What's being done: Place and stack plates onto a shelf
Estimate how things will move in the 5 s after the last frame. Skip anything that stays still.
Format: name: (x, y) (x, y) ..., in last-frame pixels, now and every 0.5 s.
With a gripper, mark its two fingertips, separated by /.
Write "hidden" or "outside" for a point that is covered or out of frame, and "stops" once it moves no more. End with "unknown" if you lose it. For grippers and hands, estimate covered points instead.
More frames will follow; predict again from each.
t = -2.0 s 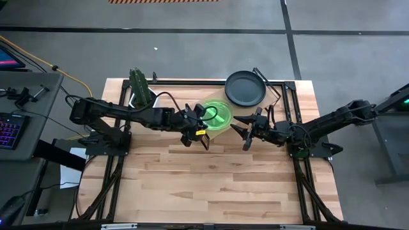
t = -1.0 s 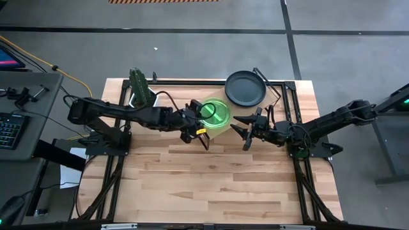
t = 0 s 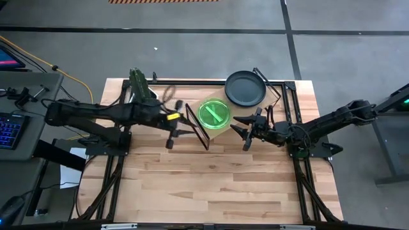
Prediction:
robot's left gripper: (198, 127)/(197, 132) (172, 120)/(172, 120) (166, 123)/(166, 124) (166, 124)/(166, 124) (166, 124)/(166, 124) (166, 129)/(166, 129) (161, 133)/(161, 133) stops

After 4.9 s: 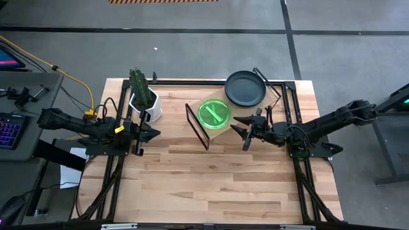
robot's right gripper: (231, 125)/(233, 118) (233, 123)/(235, 117) (234, 123)/(237, 117) (234, 127)/(237, 120) (234, 126)/(237, 120) (234, 127)/(237, 120) (247, 132)/(247, 131) (250, 132)/(250, 132) (254, 128)/(254, 128) (256, 128)/(256, 128) (256, 142)/(256, 142)

